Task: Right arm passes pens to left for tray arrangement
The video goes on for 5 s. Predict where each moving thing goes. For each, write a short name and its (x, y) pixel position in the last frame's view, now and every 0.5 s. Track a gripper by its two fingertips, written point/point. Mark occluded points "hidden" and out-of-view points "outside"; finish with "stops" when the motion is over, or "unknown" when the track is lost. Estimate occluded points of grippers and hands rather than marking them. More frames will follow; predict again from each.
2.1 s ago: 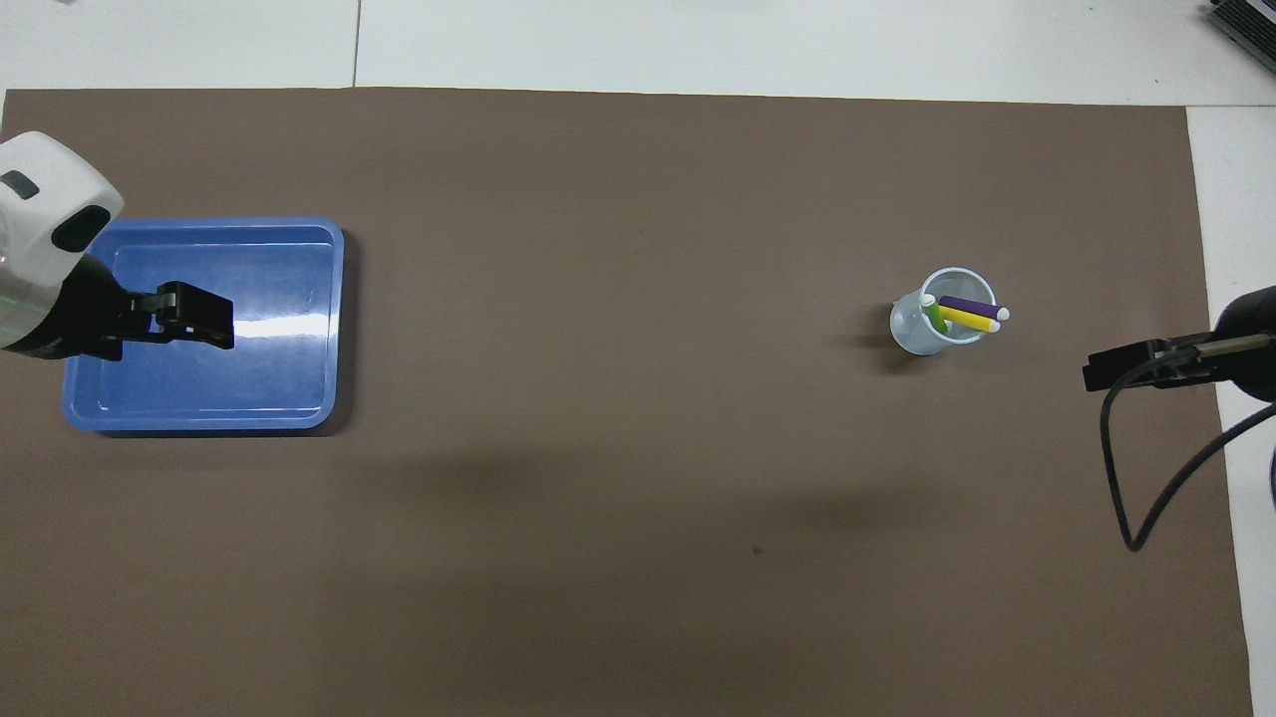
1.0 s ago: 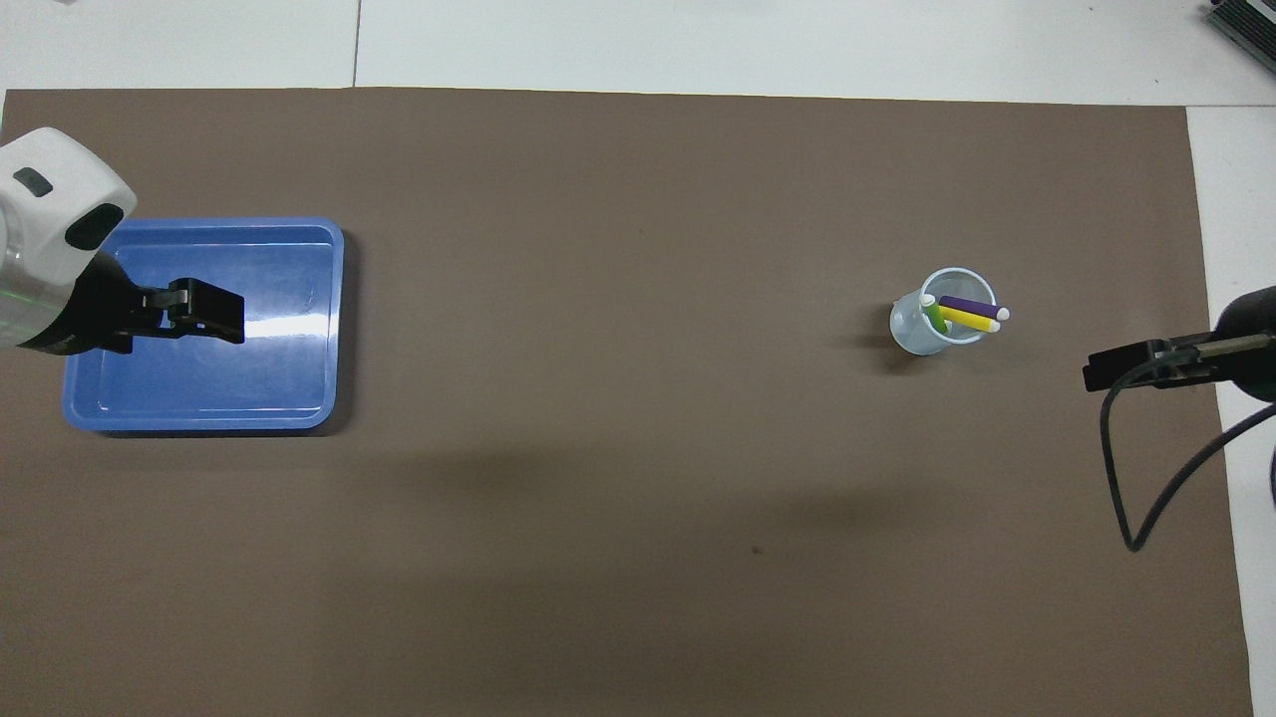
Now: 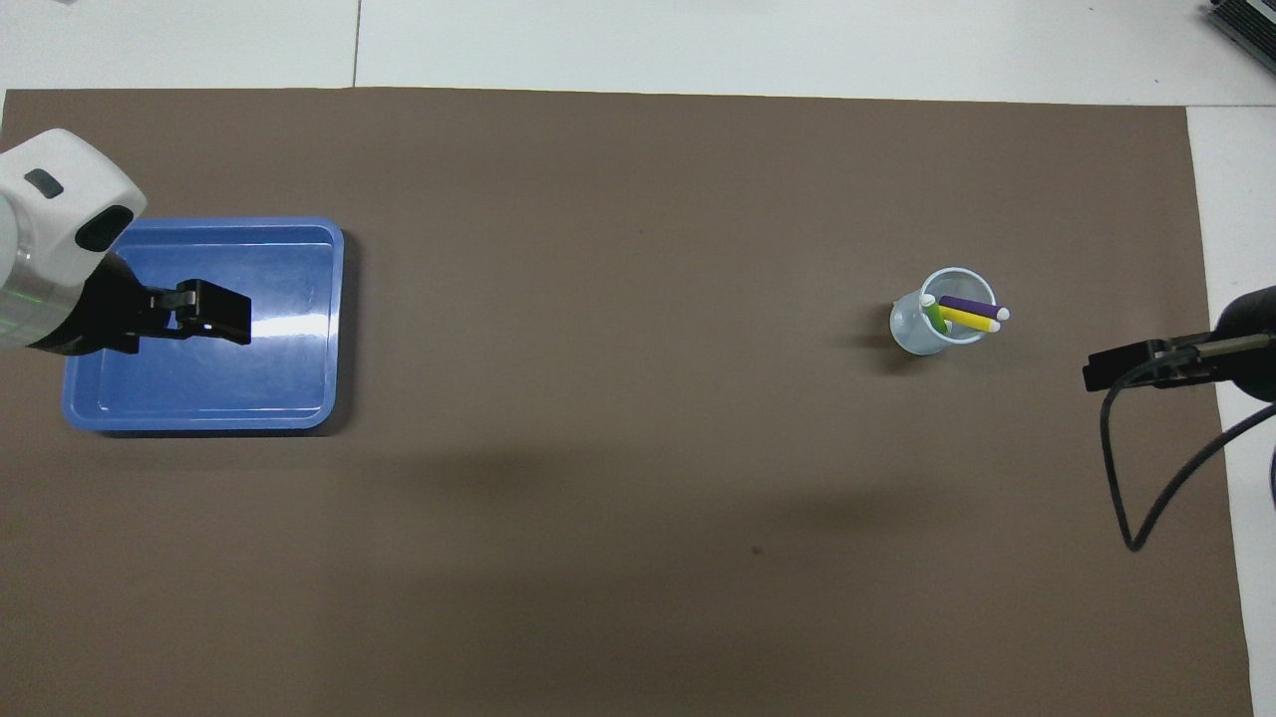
green pen: (935, 315) (935, 315) (935, 315) hidden hidden hidden hidden hidden hidden (1013, 323) (953, 315)
robot's left gripper: (240, 330)/(135, 340) (244, 329)/(139, 338) (267, 325)/(162, 347) (330, 329)/(235, 378) (358, 341)/(280, 408) (376, 349)/(314, 425) (420, 371)/(364, 454) (449, 375)/(401, 463) (460, 378)/(427, 473) (468, 367)/(439, 463) (483, 344)/(469, 444)
robot's right gripper: (1196, 370)/(1093, 378) (1196, 370)/(1093, 378) (1173, 369)/(1078, 391) (1041, 318)/(965, 349) (964, 277)/(900, 318) (949, 289)/(911, 314) (939, 293)/(915, 310) (935, 294)/(923, 303) (967, 286)/(953, 294) (1043, 294)/(1027, 302) (986, 285)/(971, 284)

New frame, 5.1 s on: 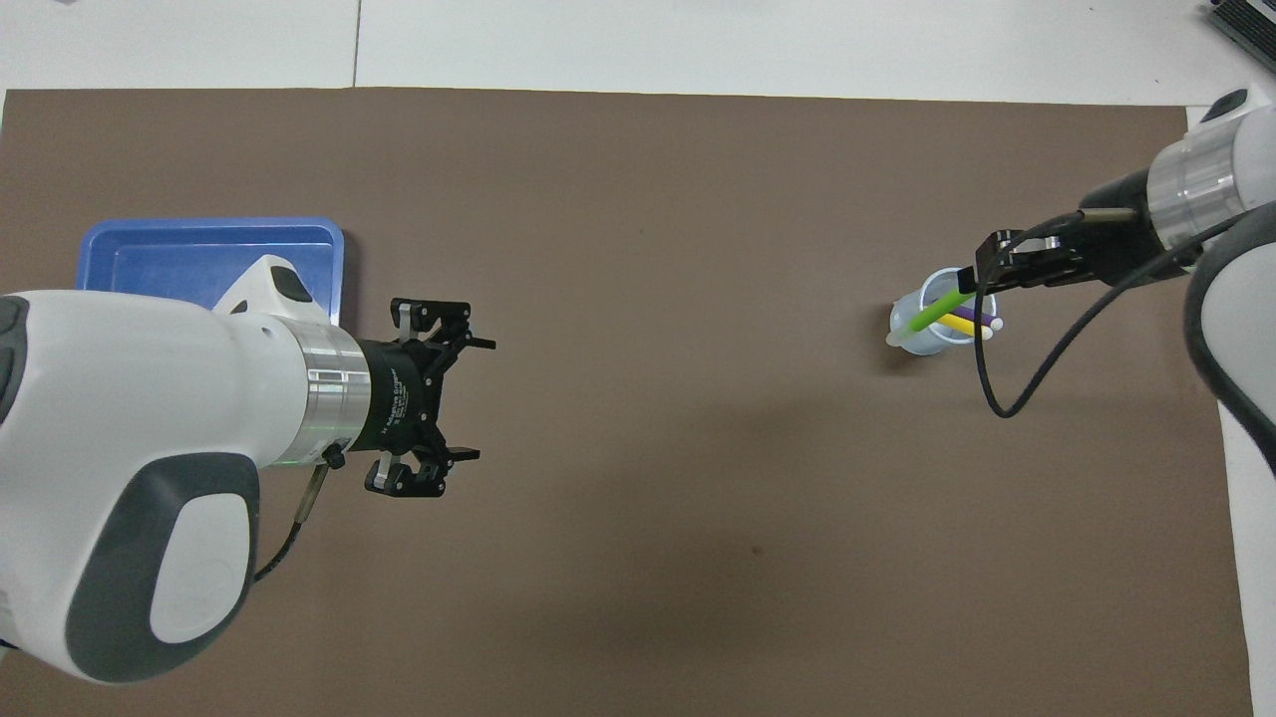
green pen: (933, 313) (749, 284) (602, 259) (607, 253) (608, 251) (608, 251) (610, 252) (612, 254) (614, 255) (577, 270) (512, 289)
robot's left gripper: (484, 344)/(472, 443) (533, 327)/(542, 426) (599, 305)/(620, 396) (570, 257)/(600, 345) (580, 215)/(619, 298) (590, 220)/(620, 284) (601, 237)/(614, 264) (606, 243)/(613, 259) (605, 244)/(612, 261) (587, 257)/(590, 274) (502, 272)/(498, 289)
robot's right gripper: (952, 278)/(937, 275) (775, 261)/(764, 251) (653, 251)/(642, 237) (658, 244)/(648, 229) (658, 244)/(648, 229) (657, 244)/(648, 230) (657, 245)/(647, 231) (659, 245)/(648, 229) (694, 261)/(650, 199) (834, 258)/(768, 212) (990, 281)/(911, 257)

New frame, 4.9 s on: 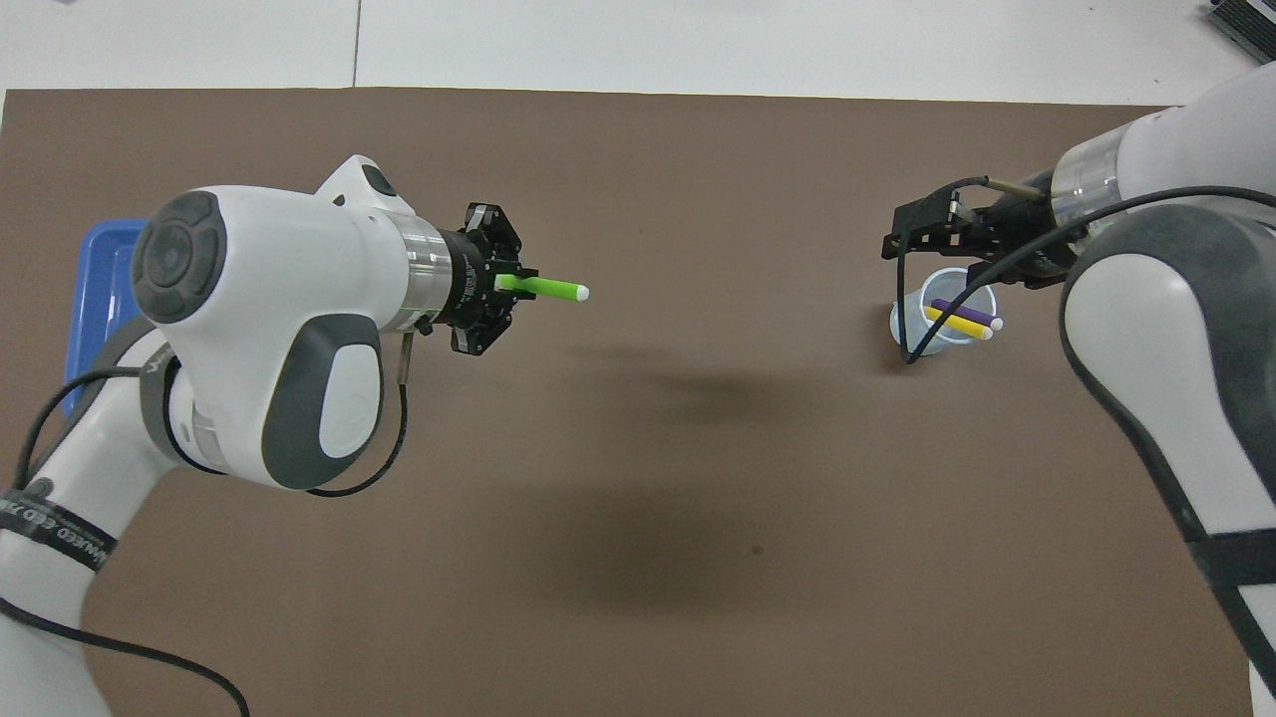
green pen: (534, 287) (411, 297) (308, 326) (204, 321) (146, 316) (127, 316) (144, 324) stops
robot's left gripper: (527, 271)/(525, 288) (415, 278)/(408, 293) (313, 297)/(300, 307) (223, 308)/(207, 312) (144, 303)/(126, 304) (112, 312)/(96, 313) (162, 318)/(147, 319) (145, 313)/(130, 313) (151, 309)/(136, 310) stops
robot's right gripper: (964, 276)/(888, 249) (1081, 297)/(997, 282) (1104, 301)/(1015, 295) (1100, 320)/(1013, 316) (1095, 315)/(1015, 310) (1071, 316)/(1002, 294) (1028, 318)/(981, 294) (1007, 324)/(972, 304) (1004, 325)/(975, 308) stops

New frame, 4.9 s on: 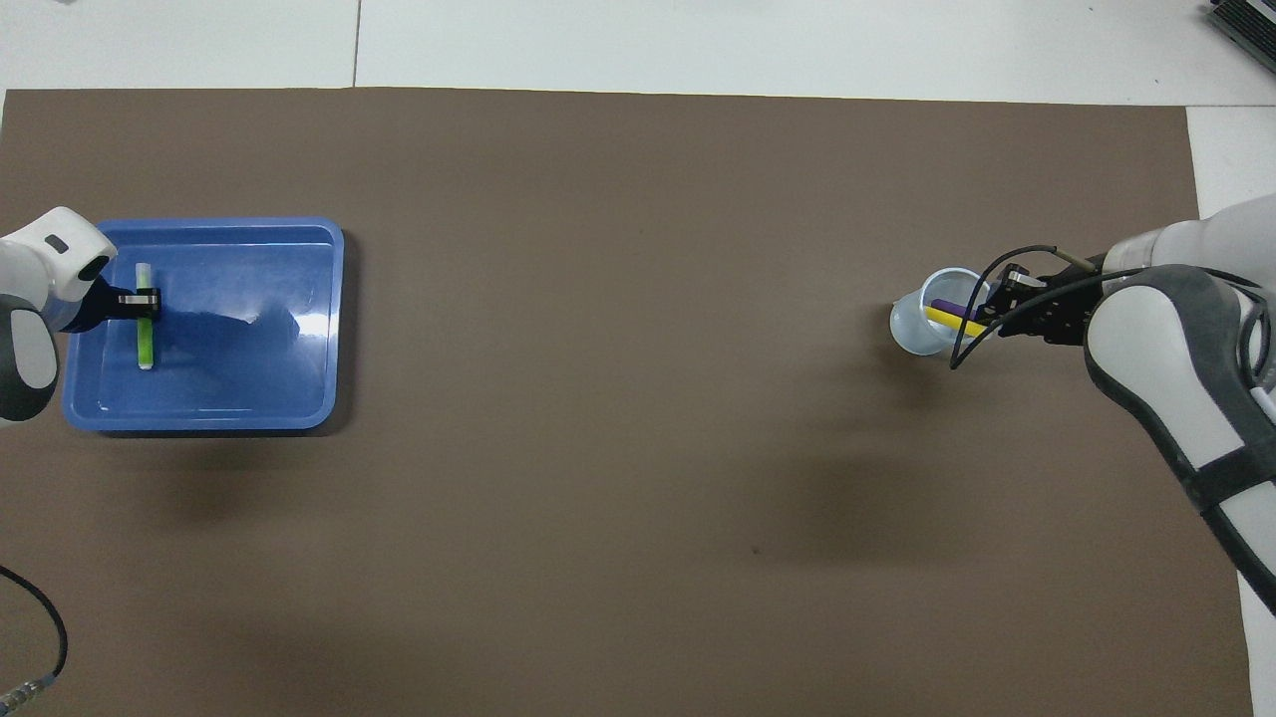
purple pen: (963, 313) (965, 310) (969, 306) (976, 305) (946, 302) (829, 290) (710, 281) (694, 281) (680, 293) (678, 293) (675, 302)
robot's left gripper: (158, 308)/(129, 310) (146, 299)/(107, 301) (152, 273)/(106, 282) (269, 243)/(207, 286) (376, 240)/(321, 300) (494, 258)/(462, 337) (565, 236)/(561, 326) (636, 215)/(645, 310) (686, 252)/(689, 331) (680, 278)/(682, 313) (681, 289)/(681, 307)
robot's right gripper: (999, 327)/(980, 316) (997, 322)/(985, 315) (1003, 317)/(991, 310) (1025, 317)/(1011, 310) (1009, 314)/(995, 307) (868, 297)/(856, 286) (752, 300)/(741, 286) (724, 306)/(713, 291) stops

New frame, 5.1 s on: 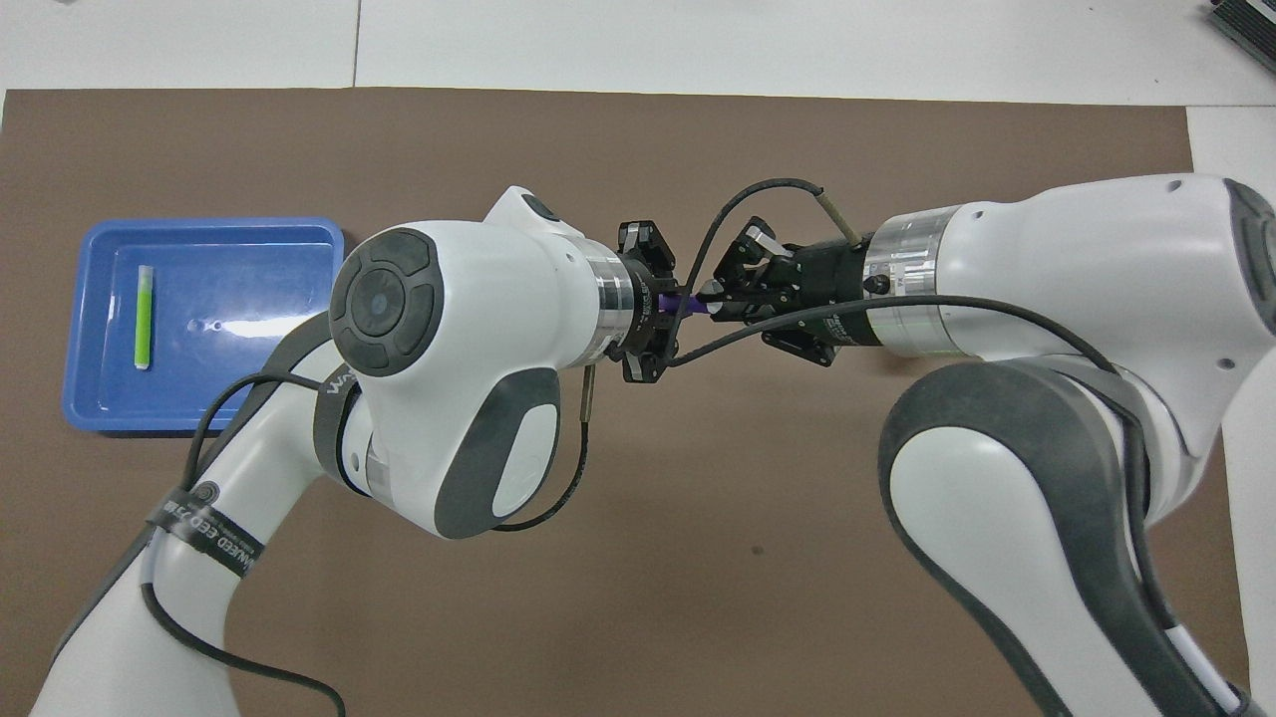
purple pen: (674, 305) (637, 307) (523, 304) (373, 301) (289, 304) (198, 305) (179, 304) (179, 303) (173, 308) (178, 309) (187, 310)
robot's left gripper: (681, 289)/(681, 307) (666, 300)/(664, 318) (543, 294)/(535, 310) (385, 297)/(373, 309) (262, 304)/(247, 311) (194, 300)/(178, 303) (163, 294)/(148, 295) (195, 300)/(181, 302) (185, 308)/(171, 310) (193, 307)/(180, 308) (200, 308)/(182, 310)
robot's right gripper: (719, 307)/(708, 293) (789, 315)/(739, 258) (953, 317)/(884, 279) (1025, 317)/(943, 302) (1033, 330)/(950, 328) (1045, 331)/(964, 339) (1066, 338)/(991, 352) (1058, 310)/(987, 330) (1046, 317)/(980, 344) (1037, 316)/(974, 352) (1029, 317)/(967, 354)

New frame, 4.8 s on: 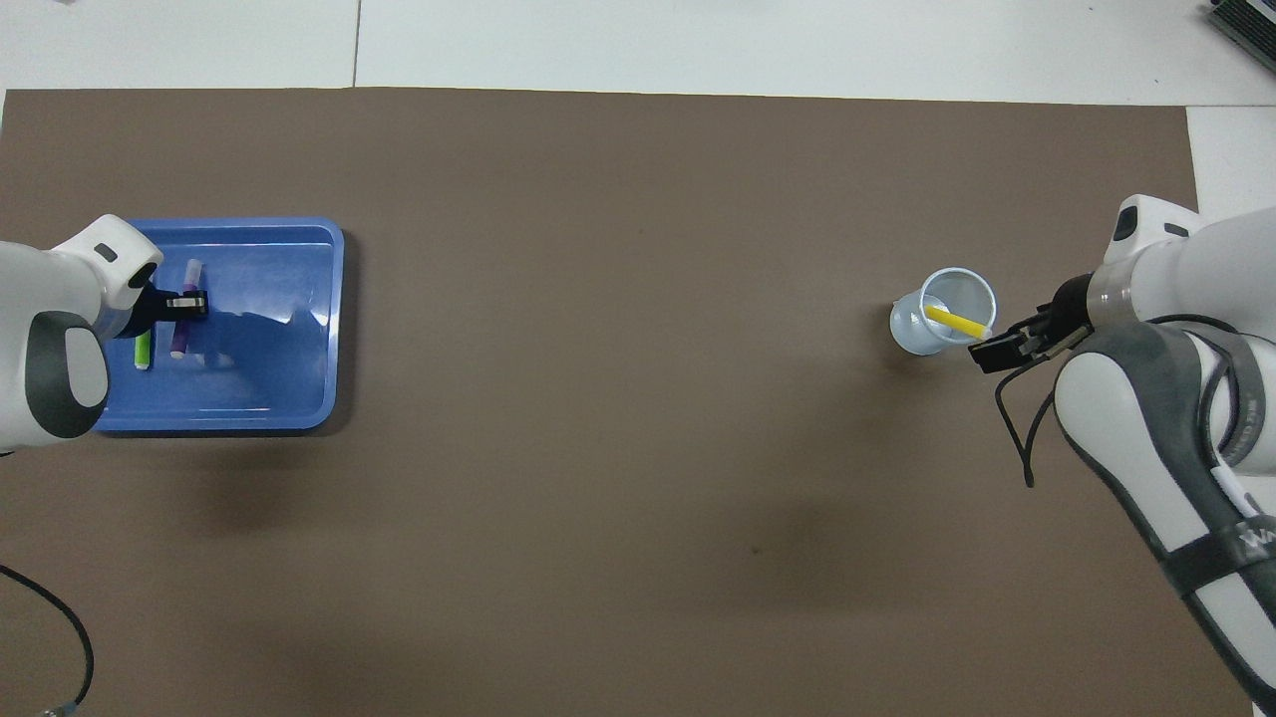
robot's left gripper: (198, 308)/(184, 309) (207, 308)/(171, 312) (196, 309)/(154, 312) (176, 295)/(129, 304) (295, 292)/(243, 318) (369, 279)/(320, 328) (440, 285)/(386, 353) (506, 302)/(459, 375) (571, 315)/(530, 393) (586, 316)/(548, 395) (597, 314)/(560, 394)
robot's right gripper: (1034, 316)/(972, 353) (1010, 327)/(961, 355) (1005, 336)/(967, 359) (996, 343)/(967, 360) (993, 344)/(972, 356) (1006, 331)/(974, 350) (1002, 325)/(974, 341) (999, 328)/(972, 344) (996, 331)/(974, 343) stops

